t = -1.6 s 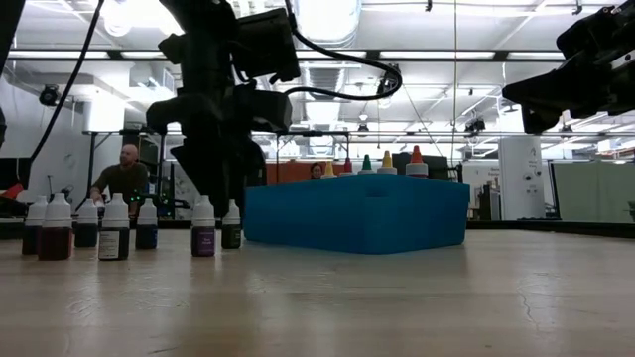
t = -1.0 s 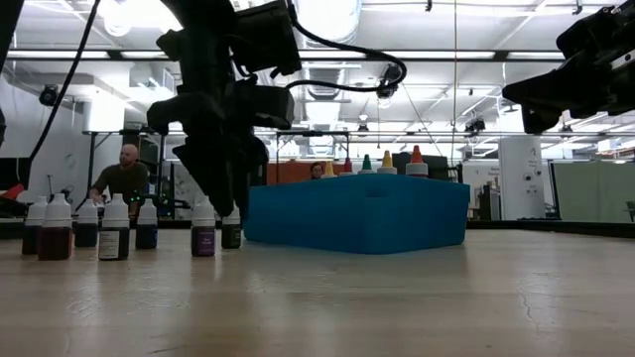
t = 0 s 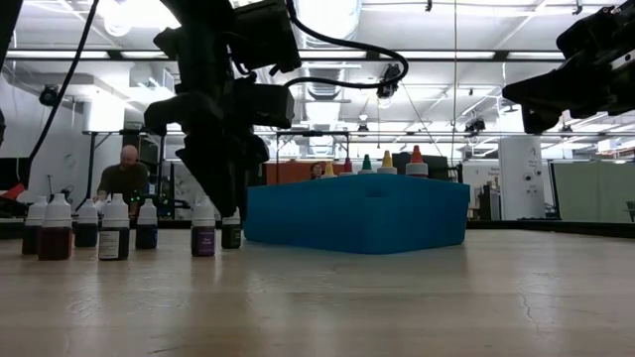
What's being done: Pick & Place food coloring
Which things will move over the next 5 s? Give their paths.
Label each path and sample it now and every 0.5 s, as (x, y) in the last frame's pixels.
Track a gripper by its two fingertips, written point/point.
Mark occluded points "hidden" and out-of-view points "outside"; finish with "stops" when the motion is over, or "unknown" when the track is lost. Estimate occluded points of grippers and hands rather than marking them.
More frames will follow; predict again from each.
green food coloring bottle: (231, 225) (244, 197) (257, 168) (268, 152) (276, 181) hidden hidden hidden hidden hidden hidden
robot's left gripper: (254, 205)/(247, 204) (253, 197)/(250, 197) (259, 157)/(257, 156) (280, 134)/(279, 133) (288, 164)/(288, 164) (283, 187)/(283, 186) (281, 198)/(281, 198) (280, 204)/(280, 204) stops

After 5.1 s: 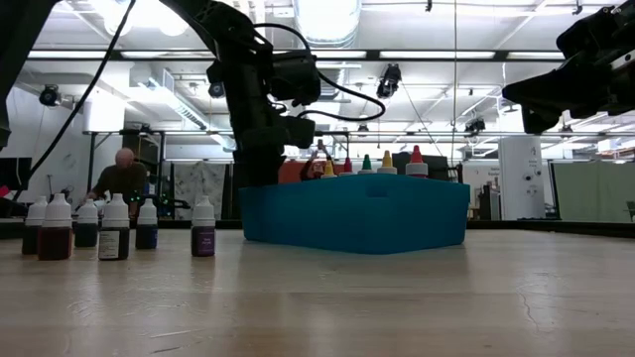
robot's left gripper: (283, 205)/(284, 204) (283, 205)/(283, 205) (282, 206)/(284, 204) (282, 182)/(283, 180) (278, 136)/(277, 129) (254, 128)/(245, 120) (231, 151)/(219, 144) (220, 176)/(205, 175) (226, 189)/(210, 189) (228, 207)/(213, 207) (226, 214)/(211, 214)

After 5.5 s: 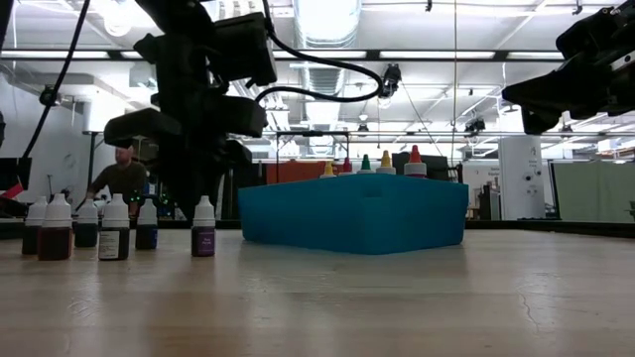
dark food coloring bottle: hidden (216, 184) (253, 140) (302, 140) (320, 160) (325, 179) hidden hidden hidden hidden hidden
robot's left gripper: (220, 214)/(215, 214) (226, 172)/(222, 172) (259, 122)/(256, 120) (311, 124)/(311, 122) (327, 154)/(326, 153) (331, 164)/(330, 164) (330, 171)/(329, 171) (329, 181)/(328, 181) stops

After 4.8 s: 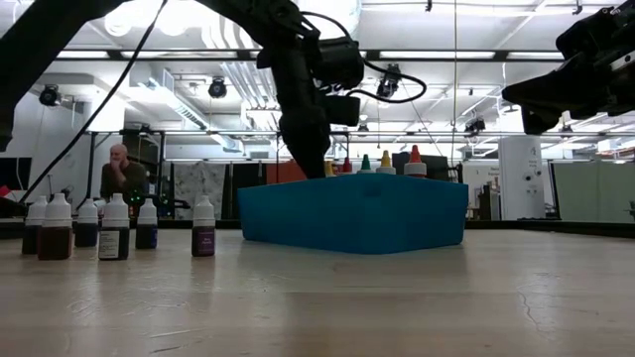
robot's left gripper: (328, 181)/(328, 181) (334, 192)/(334, 192) (329, 195)/(329, 195) (331, 198)/(331, 198) (331, 199)/(331, 199) (331, 199)/(331, 199) (331, 197)/(331, 197) (326, 181)/(326, 181) (313, 150)/(312, 149) (285, 142)/(282, 140) (235, 139)/(226, 137)

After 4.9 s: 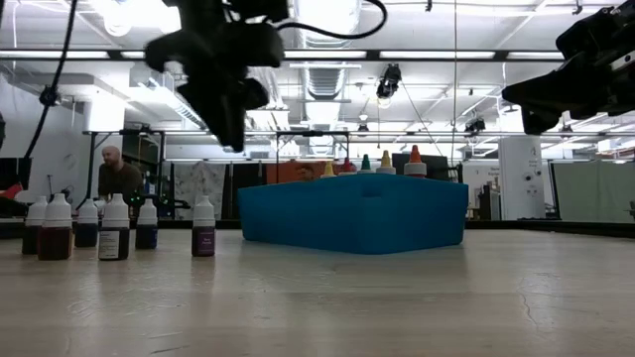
blue food coloring bottle: (147, 225) (147, 225) (147, 225) (147, 225) (147, 225) (147, 225) (147, 225) (153, 214) (162, 200) (170, 185) (210, 165)
robot's left gripper: (249, 140)/(241, 137) (199, 130)/(186, 126) (192, 138)/(170, 133) (174, 157)/(139, 152) (176, 183)/(143, 184) (180, 208)/(148, 211) (179, 208)/(155, 210) (181, 216)/(157, 218) (175, 217)/(162, 218) (183, 190)/(176, 190) (217, 142)/(212, 140)

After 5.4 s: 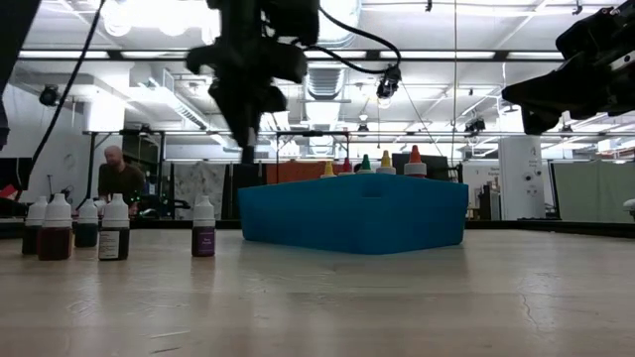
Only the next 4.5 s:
blue food coloring bottle: (248, 148) (292, 152) (306, 167) hidden hidden hidden hidden hidden hidden hidden
robot's left gripper: (253, 143)/(250, 142) (302, 141)/(301, 139) (308, 160)/(309, 159) (314, 179)/(315, 178) (312, 192)/(312, 191) (314, 207)/(315, 206) (319, 206)/(320, 206) stops

